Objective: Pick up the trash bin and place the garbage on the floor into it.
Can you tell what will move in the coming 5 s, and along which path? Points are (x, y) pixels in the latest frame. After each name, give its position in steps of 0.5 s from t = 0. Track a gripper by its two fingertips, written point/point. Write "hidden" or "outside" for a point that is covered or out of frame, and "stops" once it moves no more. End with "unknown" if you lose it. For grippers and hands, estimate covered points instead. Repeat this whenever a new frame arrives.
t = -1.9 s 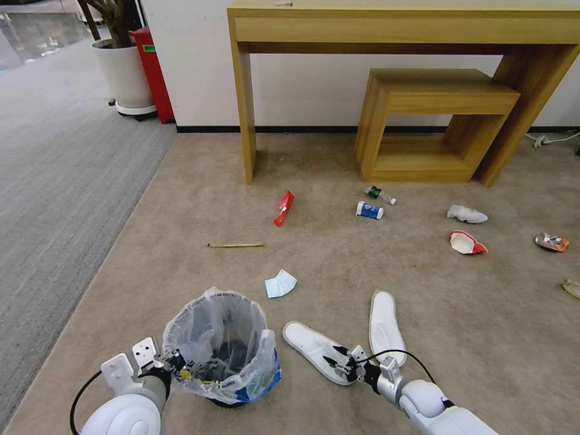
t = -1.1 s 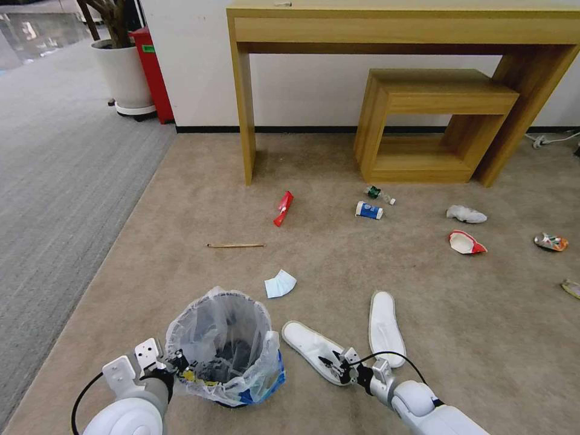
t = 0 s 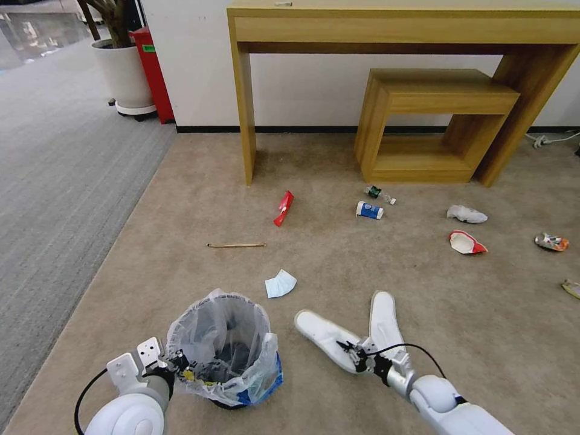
trash bin with plastic liner: (224, 350) (224, 350) (229, 350) (235, 351) (241, 353) (246, 353) (252, 354) stops
white slipper: (330, 342) (349, 324) (344, 285) (325, 257) (301, 249) (276, 260) (243, 280) (223, 294) (217, 303) (214, 311) (221, 324)
robot's left gripper: (181, 353)/(182, 353) (182, 352)/(182, 352) (186, 352)/(186, 352) (192, 352)/(192, 352) (199, 354)/(199, 354) (203, 354)/(203, 354) (209, 353)/(209, 353) (217, 353)/(217, 353) stops
robot's right gripper: (337, 343)/(337, 343) (357, 325)/(357, 325) (357, 298)/(357, 298) (333, 262)/(333, 262) (310, 257)/(310, 257) (289, 268)/(289, 269) (258, 288)/(258, 288) (235, 303)/(235, 303) (229, 311)/(229, 311) (226, 315)/(226, 315) (229, 320)/(226, 324)

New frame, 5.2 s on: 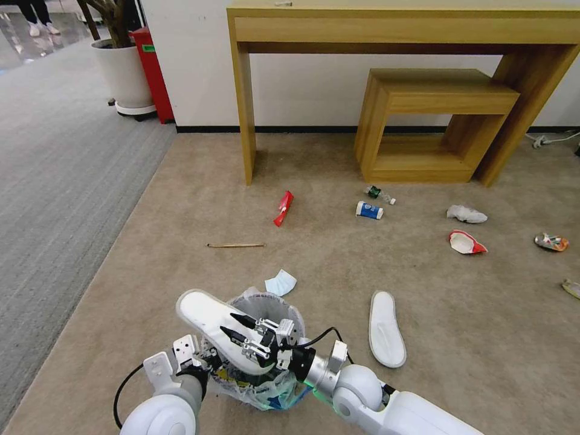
trash bin with plastic liner: (253, 351) (254, 351) (253, 352) (245, 350) (240, 347) stops
white slipper: (226, 332) (239, 345) (241, 353) (234, 353) (229, 348) stops
robot's left gripper: (215, 350)/(216, 350) (215, 350)/(215, 350) (211, 352)/(211, 352) (203, 351)/(203, 351) (199, 347)/(199, 347) stops
robot's right gripper: (233, 317)/(224, 329) (244, 309)/(223, 338) (268, 278)/(245, 303) (341, 235)/(314, 249) (396, 244)/(365, 250) (401, 287)/(371, 294) (399, 314)/(371, 323) (401, 326)/(375, 334) stops

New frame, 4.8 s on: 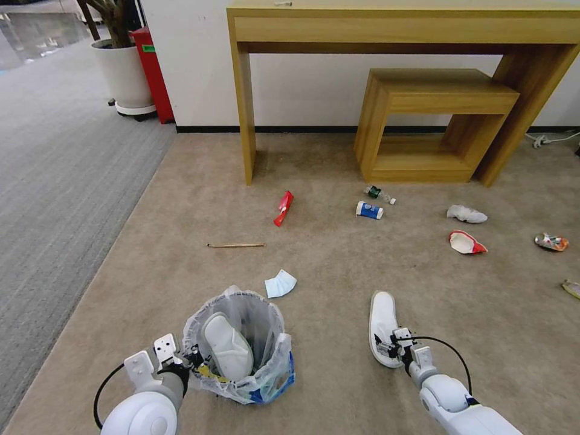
trash bin with plastic liner: (238, 346) (239, 346) (240, 345) (242, 345) (241, 347) (247, 351) (253, 354) (257, 355) (262, 356) stops
white slipper: (227, 348) (228, 348) (229, 347) (231, 347) (230, 349) (236, 352) (241, 355) (246, 356) (250, 357) stops
white slipper: (387, 330) (387, 329) (387, 327) (388, 327) (382, 311) (364, 275) (346, 238) (310, 251) (274, 263) (250, 274) (244, 283)
robot's left gripper: (197, 348)/(197, 348) (199, 347)/(199, 346) (199, 347)/(199, 347) (200, 347)/(200, 347) (199, 349)/(199, 349) (203, 351)/(203, 351) (210, 353)/(211, 353) (218, 353)/(219, 353) (222, 352)/(223, 352) stops
robot's right gripper: (400, 328)/(376, 335) (400, 330)/(377, 337) (392, 330)/(380, 333) (389, 331)/(389, 331) (384, 315)/(383, 315) (384, 277)/(384, 277) (353, 250)/(353, 250) (313, 242)/(313, 242) (272, 273)/(271, 274) (251, 290)/(251, 290) (246, 299)/(246, 299)

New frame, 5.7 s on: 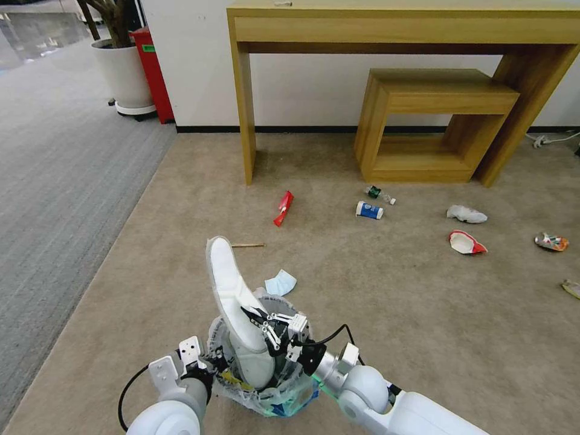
trash bin with plastic liner: (263, 355) (262, 353) (261, 351) (261, 351) (232, 347) (202, 343) (191, 343) (197, 342) (199, 342) (195, 343) (195, 343)
white slipper: (251, 354) (251, 353) (249, 351) (249, 351) (219, 348) (189, 346) (179, 346) stops
white slipper: (236, 295) (234, 302) (253, 341) (254, 343) (224, 343) (195, 343) (184, 343) stops
robot's left gripper: (221, 350)/(222, 350) (221, 348)/(222, 348) (221, 346)/(222, 346) (221, 347)/(221, 347) (199, 349)/(199, 349) (157, 354)/(157, 354) (149, 353)/(149, 353) (154, 351)/(155, 351) stops
robot's right gripper: (244, 308)/(244, 308) (245, 313)/(244, 314) (253, 306)/(238, 326) (257, 302)/(239, 325) (308, 258)/(282, 273) (383, 246)/(350, 254) (403, 247)/(374, 252) (403, 248)/(376, 253) (403, 249)/(373, 255) (404, 248)/(372, 254) (409, 248)/(375, 254)

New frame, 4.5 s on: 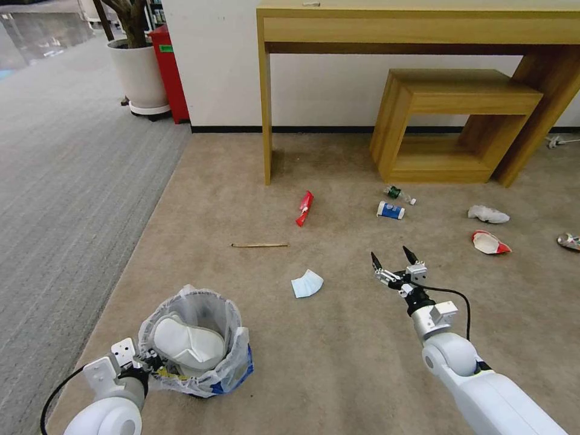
trash bin with plastic liner: (195, 343) (195, 343) (194, 342) (185, 338) (177, 328) (175, 321) stops
white slipper: (183, 346) (183, 346) (181, 345) (173, 341) (165, 332) (162, 325) stops
white slipper: (188, 343) (188, 343) (188, 343) (180, 338) (171, 328) (169, 320) stops
robot's left gripper: (153, 351)/(153, 351) (153, 350)/(153, 350) (154, 349)/(154, 349) (144, 344)/(144, 344) (131, 333)/(131, 333) (130, 325)/(130, 325) stops
robot's right gripper: (404, 248)/(372, 254) (409, 248)/(375, 254) (413, 250)/(378, 256) (418, 250)/(383, 256) (417, 251)/(382, 256) (416, 251)/(381, 256) (415, 251)/(380, 256) (416, 251)/(381, 257) (416, 252)/(381, 257) (416, 252)/(381, 257) (403, 256)/(370, 265)

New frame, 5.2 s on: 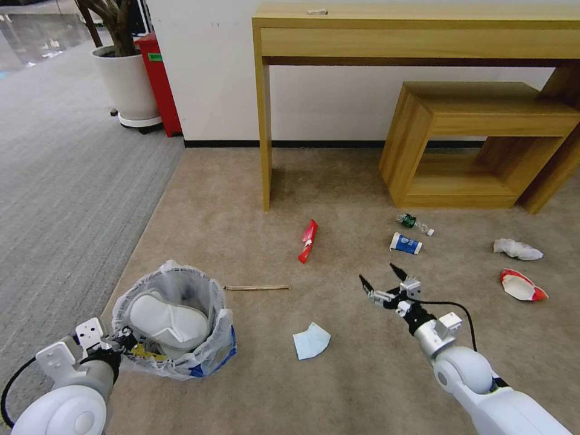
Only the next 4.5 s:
trash bin with plastic liner: (174, 322) (179, 325) (182, 328) (184, 330) (184, 331) (186, 330) stops
white slipper: (161, 326) (166, 329) (169, 333) (171, 335) (172, 335) (174, 335) (176, 334) stops
white slipper: (169, 321) (173, 325) (176, 328) (178, 330) (179, 331) (181, 331) (183, 331) stops
robot's left gripper: (130, 328)/(131, 327) (135, 331)/(135, 331) (139, 334)/(139, 334) (140, 338)/(140, 337) (140, 339)/(141, 339) (146, 338)/(146, 338) stops
robot's right gripper: (389, 267)/(360, 278) (377, 290)/(353, 305) (372, 323)/(351, 338) (366, 332)/(346, 346) (350, 338)/(330, 352) (345, 344)/(326, 359) (350, 335)/(330, 347) (345, 332)/(325, 344) (339, 335)/(320, 347) (334, 332)/(317, 343)

